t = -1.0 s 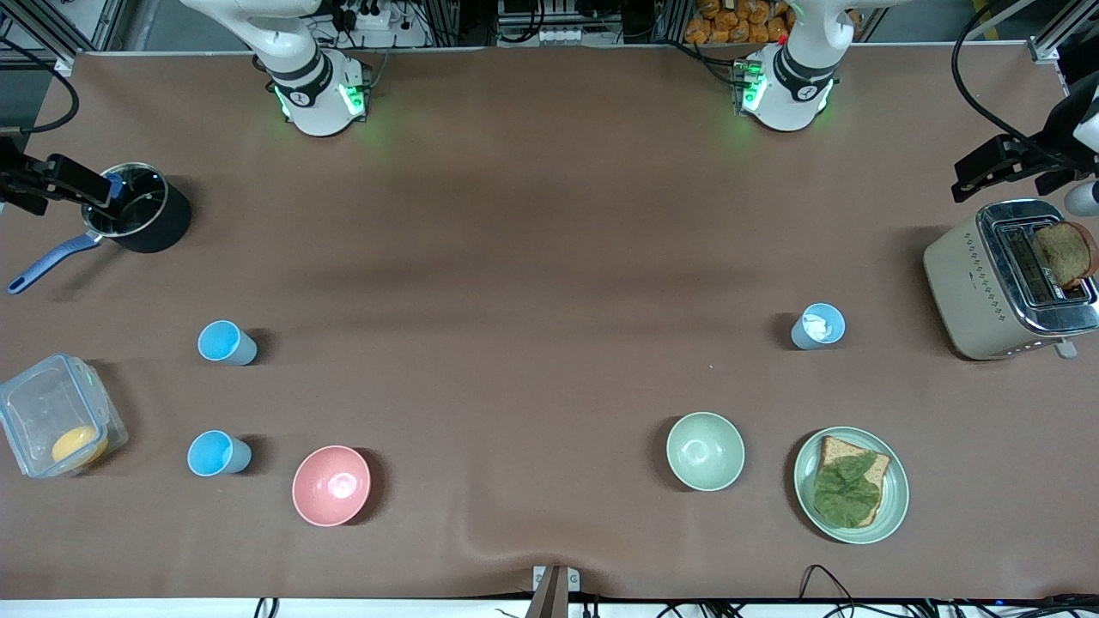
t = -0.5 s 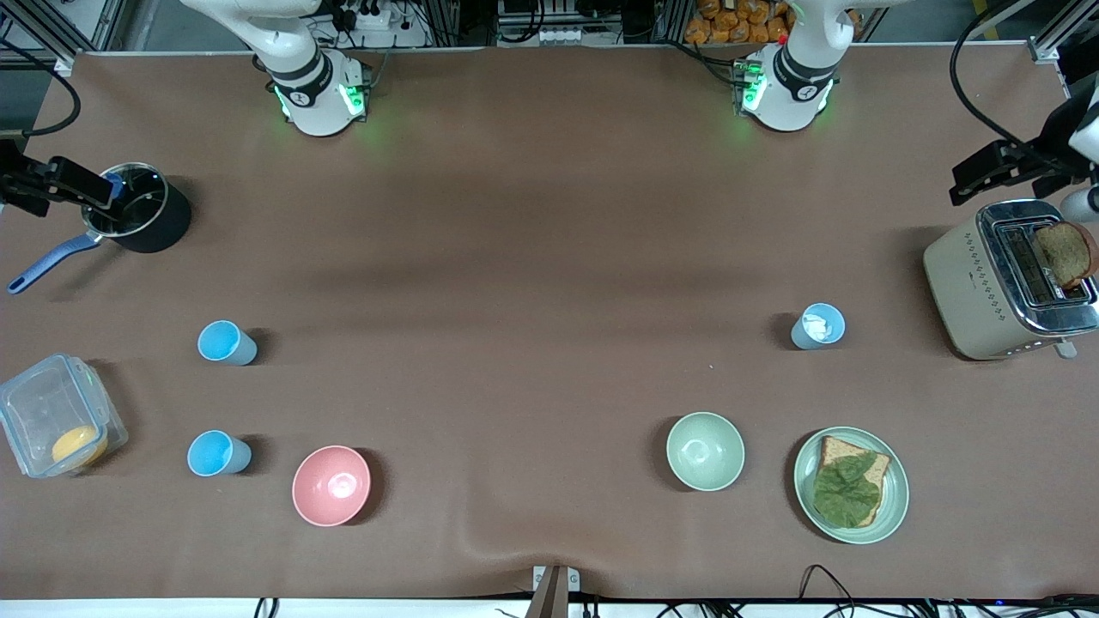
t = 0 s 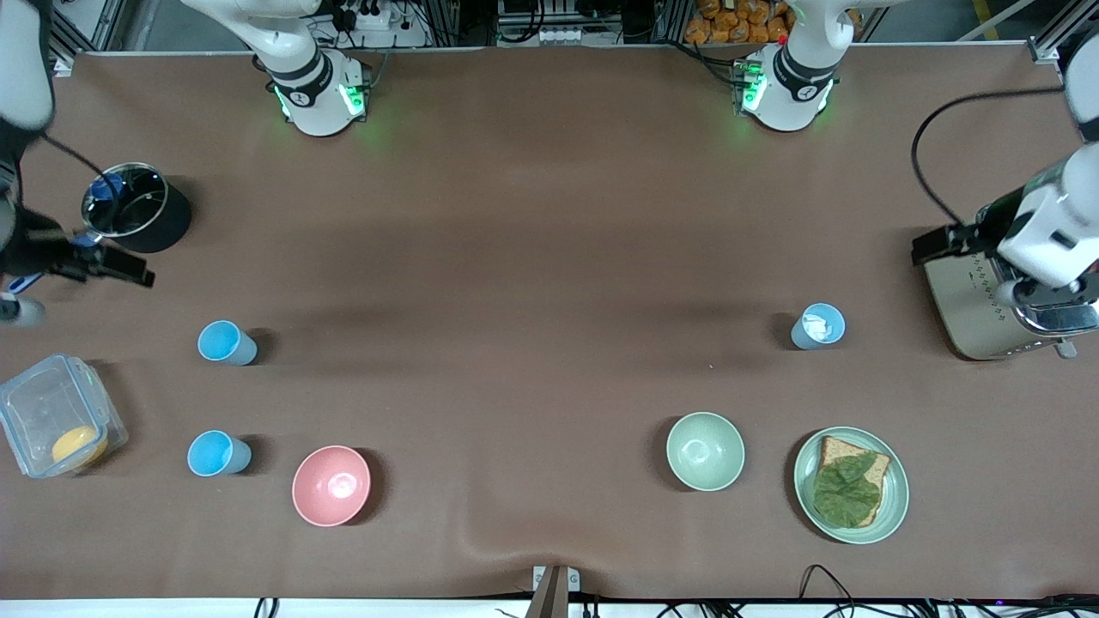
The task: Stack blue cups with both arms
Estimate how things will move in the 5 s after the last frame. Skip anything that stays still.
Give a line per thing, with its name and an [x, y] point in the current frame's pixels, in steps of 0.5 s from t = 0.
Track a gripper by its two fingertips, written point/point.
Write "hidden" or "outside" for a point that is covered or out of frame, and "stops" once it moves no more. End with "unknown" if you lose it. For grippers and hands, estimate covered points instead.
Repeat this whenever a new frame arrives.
blue cup: [227, 343] [227, 343] [227, 343] [227, 343] [227, 343] [228, 342] [227, 332] [263, 327] [331, 321] [416, 304] [503, 278]
pale blue cup with white contents: [817, 326] [817, 326] [817, 326] [806, 327] [780, 329] [699, 321] [605, 299] [553, 284] stops
robot's left gripper: [918, 259]/[984, 252] [870, 305]/[924, 298] [841, 319]/[888, 312] [830, 328]/[860, 324] [821, 328]/[822, 328] [718, 321]/[719, 320] [606, 294]/[608, 294] [560, 275]/[562, 275] [559, 282]/[570, 278] [559, 290]/[602, 272] [729, 297]/[784, 275]
robot's right gripper: [88, 275]/[149, 279] [129, 328]/[178, 336] [179, 339]/[223, 347] [186, 339]/[230, 345] [201, 339]/[230, 342] [214, 342]/[216, 342] [201, 338]/[203, 338] [243, 329]/[245, 329] [317, 321]/[319, 321] [402, 299]/[404, 299] [486, 276]/[488, 276]

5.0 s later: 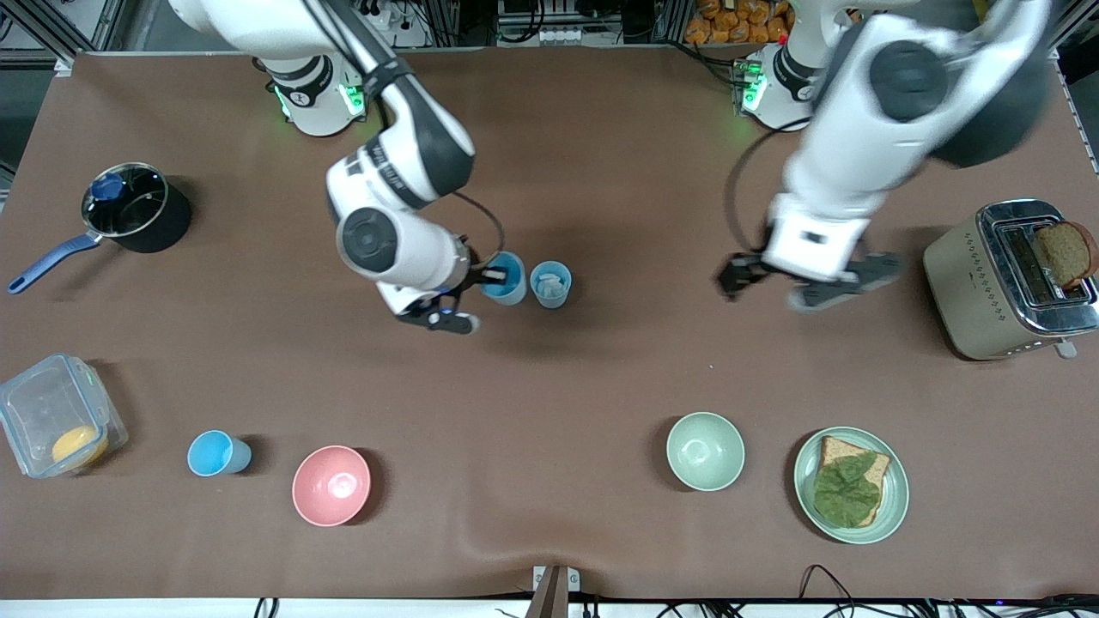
blue cup: [503, 278] [543, 268] [545, 272] stops
robot's left gripper: [729, 297]/[784, 275] [846, 275]/[908, 256] [890, 252]/[957, 233] [950, 235]/[1023, 219] [942, 213]/[1014, 199] [939, 206]/[1011, 192] stops
robot's right gripper: [486, 276]/[488, 276] [526, 268]/[528, 268] [530, 269]/[532, 270] [517, 271]/[544, 274] [447, 309]/[494, 315] [311, 320]/[362, 323] [192, 285]/[251, 286] [147, 249]/[209, 243] [125, 241]/[189, 236] [94, 212]/[160, 210] [93, 207]/[158, 206]

